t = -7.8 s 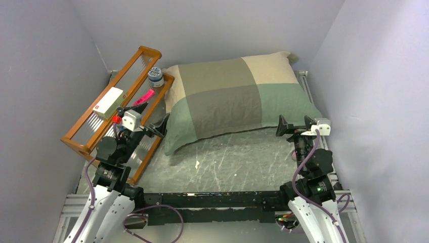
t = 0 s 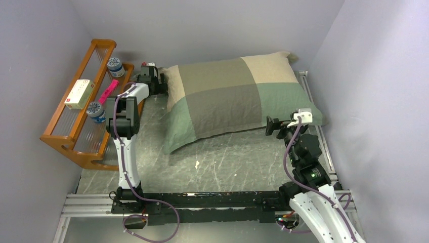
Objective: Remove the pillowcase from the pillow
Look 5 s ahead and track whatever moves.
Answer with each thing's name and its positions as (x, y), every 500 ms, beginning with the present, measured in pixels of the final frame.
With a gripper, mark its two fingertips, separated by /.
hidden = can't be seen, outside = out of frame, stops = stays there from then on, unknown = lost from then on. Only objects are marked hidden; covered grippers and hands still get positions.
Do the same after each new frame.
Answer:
robot's left gripper: (149, 94)/(164, 91) (153, 92)/(168, 89) (163, 83)/(179, 83) (186, 93)/(200, 95) (191, 101)/(201, 104) (200, 119)/(201, 120) (198, 124)/(204, 127) (174, 105)/(188, 106) (180, 104)/(191, 100) (195, 102)/(198, 100) (197, 103)/(197, 102)
robot's right gripper: (268, 116)/(290, 114) (261, 106)/(282, 106) (253, 107)/(272, 109) (253, 109)/(271, 113) (249, 111)/(266, 117) (245, 109)/(259, 115) (249, 108)/(249, 108) (252, 110)/(252, 110) (251, 113)/(252, 113) (252, 113)/(253, 113) (250, 114)/(265, 117)

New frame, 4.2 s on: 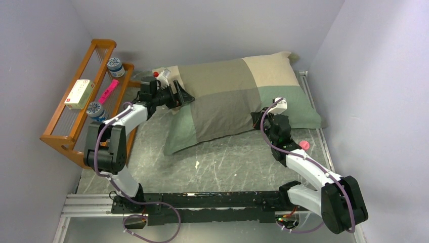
pillow in patchwork pillowcase: (235, 99) (237, 100) (236, 102) (235, 104) (231, 106) (227, 114) (225, 121) (220, 125) stops
robot's left gripper: (186, 103)/(195, 99) (199, 100)/(199, 100) (196, 107)/(196, 107) (197, 117)/(197, 117) (201, 119)/(201, 119) (206, 131)/(206, 131) (212, 148)/(212, 148) (214, 149)/(216, 153) (202, 118)/(214, 135) (186, 105)/(202, 114) (186, 107)/(201, 117)
robot's right gripper: (252, 113)/(252, 113) (250, 113)/(255, 114) (258, 113)/(274, 119) (262, 111)/(271, 123) (258, 108)/(258, 109) (256, 100)/(256, 100) (245, 100)/(245, 100) (234, 95)/(240, 97) (244, 94)/(259, 97) (257, 102)/(272, 109) (257, 101)/(266, 111)

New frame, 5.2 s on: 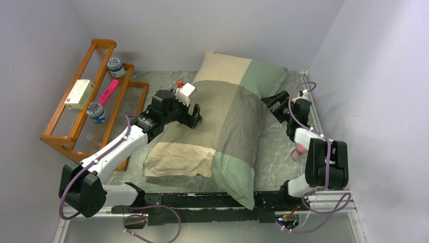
pillow in patchwork pillowcase: (219, 126) (218, 126) (216, 125) (213, 124) (211, 123) (209, 123) (209, 123) (208, 122) (208, 119) (213, 118) (225, 119)
robot's left gripper: (186, 107)/(201, 117) (187, 107)/(201, 118) (186, 107)/(200, 119) (189, 104)/(203, 116) (212, 107)/(227, 120) (225, 110)/(243, 124) (241, 122)/(257, 137) (226, 123)/(239, 136) (218, 127)/(221, 130) (223, 123)/(223, 123) (240, 112)/(240, 112)
robot's right gripper: (262, 99)/(270, 109) (259, 93)/(265, 102) (251, 88)/(253, 94) (250, 88)/(250, 88) (246, 87)/(247, 87) (244, 87)/(245, 87) (244, 88)/(244, 88) (243, 88)/(244, 88) (240, 88)/(240, 88) (239, 80)/(240, 80) (245, 65)/(246, 65)

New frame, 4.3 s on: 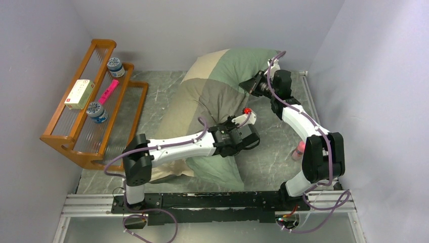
pillow in patchwork pillowcase: (208, 117) (220, 119) (233, 120) (234, 120) (225, 117) (219, 111) (216, 109) (212, 109) (211, 108) (221, 115) (222, 123)
robot's left gripper: (221, 126)/(221, 126) (231, 115)/(231, 116) (248, 116)/(248, 116) (235, 110)/(236, 110) (214, 102)/(215, 102) (199, 100)/(200, 101) (189, 101)/(190, 102) (186, 103)/(186, 103) (184, 105)/(185, 105) (200, 106)/(201, 106) (202, 118)/(206, 119)
robot's right gripper: (239, 84)/(240, 85) (242, 71)/(242, 71) (253, 65)/(254, 65) (255, 65)/(256, 65) (236, 62)/(247, 62) (247, 73)/(262, 77) (245, 95)/(256, 102) (234, 97)/(241, 102) (232, 96)/(232, 97) (246, 98)/(246, 98) (255, 97)/(255, 97)

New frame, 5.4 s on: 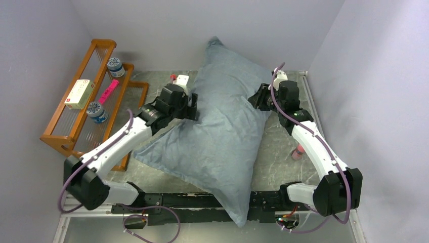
pillow in patchwork pillowcase: (218, 130) (217, 130) (217, 131) (217, 131) (218, 131) (219, 130) (219, 123) (211, 118) (214, 117) (217, 125) (218, 126)
robot's left gripper: (178, 108)/(196, 111) (171, 113)/(190, 115) (171, 124)/(190, 125) (178, 132)/(195, 135) (184, 135)/(199, 138) (192, 134)/(192, 134) (187, 118)/(188, 118) (186, 91)/(186, 91) (188, 85)/(188, 85) (191, 85)/(191, 85) (169, 79)/(187, 81)
robot's right gripper: (249, 99)/(254, 100) (244, 95)/(261, 96) (242, 99)/(258, 98) (249, 85)/(265, 86) (248, 87)/(261, 89) (247, 88)/(248, 88) (255, 94)/(255, 94) (255, 107)/(255, 107) (242, 119)/(243, 119) (238, 133)/(239, 131) (239, 127)/(248, 117)

